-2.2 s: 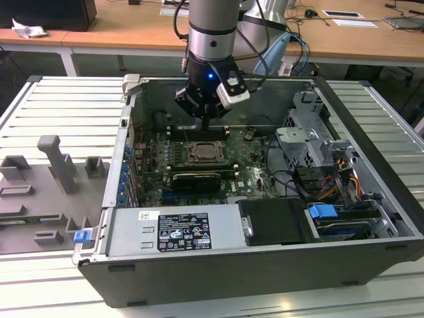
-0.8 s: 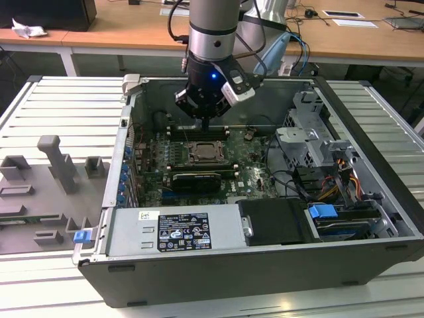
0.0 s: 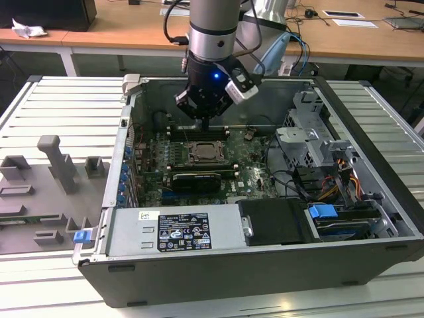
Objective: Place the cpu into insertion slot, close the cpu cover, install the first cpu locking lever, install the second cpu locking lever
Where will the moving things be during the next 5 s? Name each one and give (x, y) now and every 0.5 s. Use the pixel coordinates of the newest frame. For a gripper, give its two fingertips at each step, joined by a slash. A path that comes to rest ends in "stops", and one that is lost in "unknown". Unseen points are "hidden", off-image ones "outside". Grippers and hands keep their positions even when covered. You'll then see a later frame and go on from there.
gripper: (204, 133)/(203, 133) (203, 133)/(203, 133) (203, 133)/(203, 133) (203, 133)/(202, 133) (202, 133)/(202, 133) (198, 134)/(198, 134) (196, 134)/(196, 134) (194, 134)/(194, 134) (192, 134)/(191, 134) (189, 134)/(189, 134) (186, 134)/(185, 134)

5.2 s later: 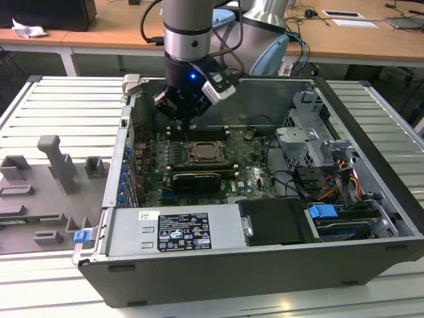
gripper: (185, 134)/(185, 134) (183, 134)/(183, 134) (180, 134)/(180, 134) (179, 134)/(178, 134) (178, 134)/(178, 134) (176, 132)/(176, 132) (176, 129)/(176, 129) (177, 128)/(177, 128) (181, 128)/(180, 128) (183, 128)/(183, 128) (185, 128)/(185, 128)

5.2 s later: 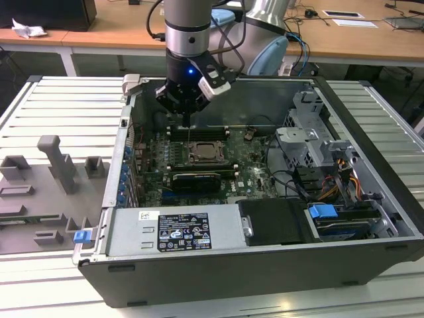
metal cpu locking lever: (189, 134) (195, 135) (202, 136) stops
gripper: (186, 128)/(186, 128) (187, 128)/(187, 128) (188, 128)/(188, 128) (189, 128)/(189, 128) (190, 128)/(190, 128) (191, 128)/(191, 128) (193, 128)/(193, 128) (195, 128)/(195, 128) (197, 127)/(197, 127) (199, 129)/(198, 129) (200, 131)/(199, 131)

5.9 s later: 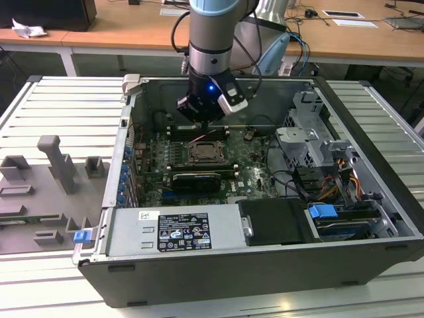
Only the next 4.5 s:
gripper: (204, 134)/(203, 134) (205, 135)/(205, 135) (207, 137)/(207, 137) (209, 138)/(208, 138) (210, 139)/(210, 139) (210, 140)/(210, 140) stops

